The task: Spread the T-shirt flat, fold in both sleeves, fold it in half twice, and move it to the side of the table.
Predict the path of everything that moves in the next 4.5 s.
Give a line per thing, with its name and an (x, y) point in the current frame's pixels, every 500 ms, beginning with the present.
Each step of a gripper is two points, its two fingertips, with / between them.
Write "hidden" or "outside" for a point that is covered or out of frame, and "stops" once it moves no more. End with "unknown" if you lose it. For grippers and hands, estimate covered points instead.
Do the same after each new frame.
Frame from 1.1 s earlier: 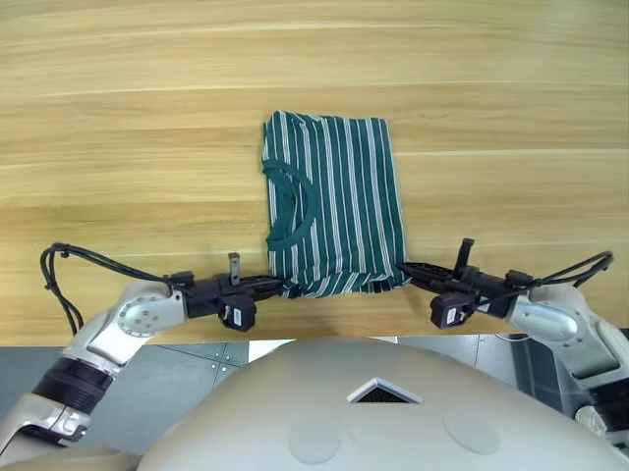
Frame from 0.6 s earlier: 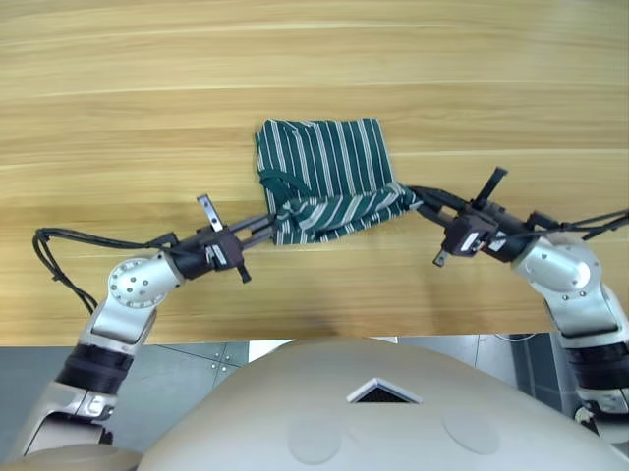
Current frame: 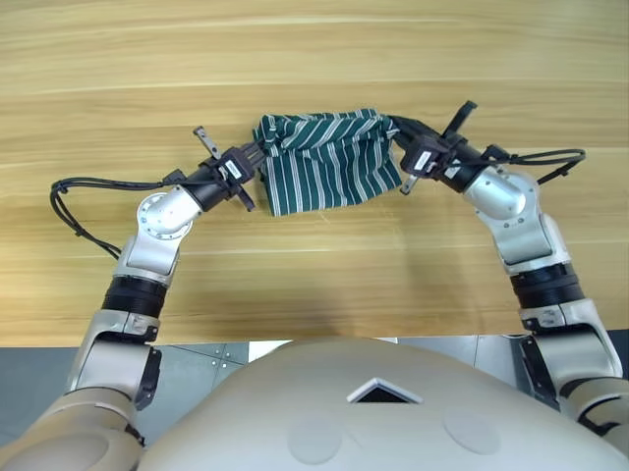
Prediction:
green striped T-shirt: (328, 161) (326, 153) (325, 152) (325, 152) (325, 151) (325, 148) (325, 146) (325, 145) (325, 145) (407, 132)
left gripper: (267, 140)/(270, 145) (225, 110)/(245, 128) (253, 82)/(285, 130) (315, 74)/(334, 137) (318, 60)/(332, 120) (297, 36)/(316, 97) (275, 13)/(300, 74) (215, 21)/(259, 64) (131, 51)/(200, 62) (131, 45)/(201, 55)
right gripper: (384, 116)/(382, 121) (399, 68)/(382, 99) (420, 45)/(386, 82) (397, 85)/(369, 120) (382, 113)/(362, 146) (389, 114)/(370, 147) (396, 115)/(377, 147) (384, 106)/(352, 132) (358, 92)/(304, 107) (439, 94)/(431, 94)

